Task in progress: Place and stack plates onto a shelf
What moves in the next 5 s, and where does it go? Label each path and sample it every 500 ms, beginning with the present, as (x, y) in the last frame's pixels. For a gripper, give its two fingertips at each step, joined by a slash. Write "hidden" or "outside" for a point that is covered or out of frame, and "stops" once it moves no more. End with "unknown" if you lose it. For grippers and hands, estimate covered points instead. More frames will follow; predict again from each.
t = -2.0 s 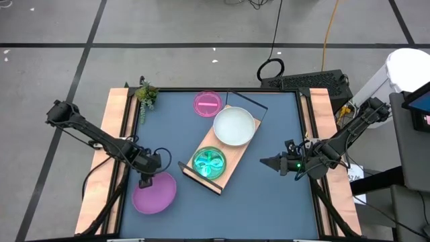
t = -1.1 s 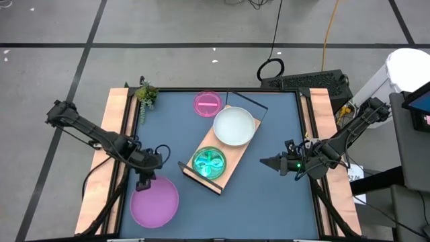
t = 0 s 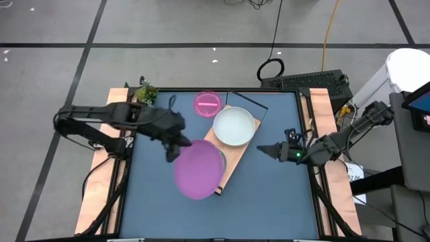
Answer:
purple plate: (199, 169) (228, 128) (226, 105) (231, 99) (236, 92) (240, 88) (243, 91) (244, 98) (245, 105) (243, 110) (239, 111)
robot's left gripper: (191, 144)/(191, 144) (209, 112)/(210, 112) (205, 93)/(205, 94) (211, 84)/(211, 84) (214, 82)/(214, 83) (215, 85)/(216, 85) (220, 92)/(223, 94) (215, 86)/(224, 94) (203, 80)/(212, 86) (199, 81)/(208, 87) (194, 88)/(204, 95)
robot's right gripper: (258, 147)/(258, 147) (264, 126)/(264, 126) (259, 116)/(261, 113) (256, 109)/(260, 104) (257, 104)/(260, 101) (260, 97)/(261, 96) (266, 92)/(266, 92) (270, 94)/(270, 94) (269, 102)/(269, 102) (261, 115)/(261, 115) (248, 121)/(248, 121)

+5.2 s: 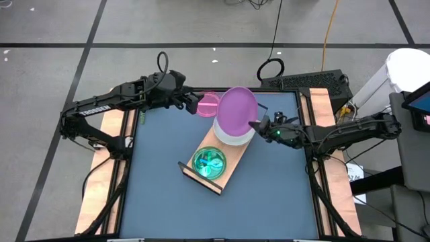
purple plate: (237, 112) (237, 116) (235, 118) (234, 120) (233, 124) stops
robot's left gripper: (194, 88)/(204, 95) (193, 88)/(204, 95) (197, 90)/(207, 97) (197, 90)/(207, 97) (197, 90)/(207, 97) (196, 90)/(207, 97) (193, 94)/(204, 101) (194, 100)/(204, 107) (193, 99)/(204, 106) (194, 97)/(204, 101) (192, 96)/(201, 97)
robot's right gripper: (249, 123)/(249, 123) (251, 127)/(251, 127) (248, 125)/(248, 125) (248, 129)/(248, 129) (248, 131)/(248, 131) (249, 131)/(249, 131) (250, 130)/(250, 131) (251, 130)/(252, 131) (254, 130)/(257, 132) (256, 125)/(259, 127) (256, 123)/(258, 124)

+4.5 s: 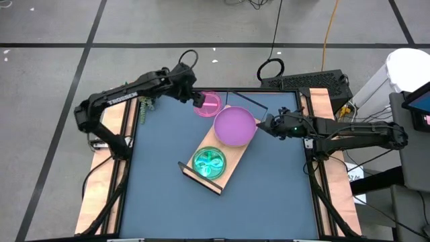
translucent pink plate: (208, 104) (208, 104) (208, 104) (208, 104) (208, 104) (208, 104) (208, 104) (208, 104) (209, 104) (206, 97) (202, 86)
robot's left gripper: (194, 97)/(204, 101) (192, 96)/(201, 97) (191, 99)/(200, 99) (187, 99)/(196, 99) (189, 106)/(196, 105) (194, 105)/(200, 104) (195, 104)/(198, 104) (195, 103)/(197, 103) (196, 103)/(196, 103) (195, 96)/(195, 96) (188, 83)/(188, 83)

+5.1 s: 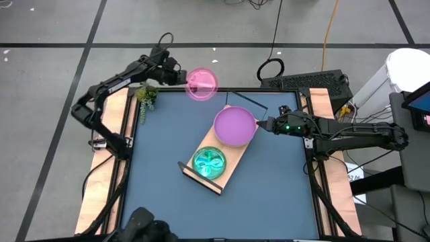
translucent pink plate: (201, 84) (203, 105) (205, 126) (207, 139) (209, 149) (209, 156) (209, 159) (208, 161) stops
robot's left gripper: (187, 83)/(187, 83) (185, 97)/(185, 97) (191, 119)/(191, 119) (194, 130)/(194, 130) (198, 137)/(198, 137) (199, 143)/(199, 143) (200, 146)/(200, 146) (200, 149)/(200, 149) (201, 146)/(202, 148) (203, 142)/(205, 145) (202, 133)/(202, 137)

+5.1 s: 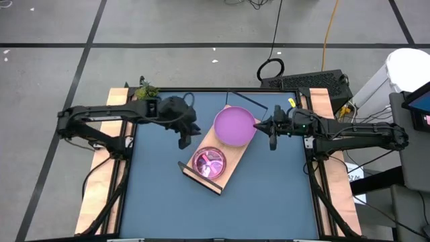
robot's left gripper: (201, 130)/(201, 134) (188, 120)/(188, 121) (183, 123)/(183, 123) (176, 131)/(176, 131) (173, 137)/(173, 137) (172, 141)/(172, 142) (168, 140)/(168, 140) (168, 142)/(168, 142) stops
robot's right gripper: (253, 125)/(253, 125) (253, 129)/(253, 129) (255, 127)/(255, 127) (258, 129)/(258, 129) (261, 134)/(261, 134) (262, 138)/(262, 138) (263, 137)/(263, 137) (265, 137)/(265, 137) (267, 139)/(267, 139) (268, 139)/(268, 139) (268, 145)/(268, 145)

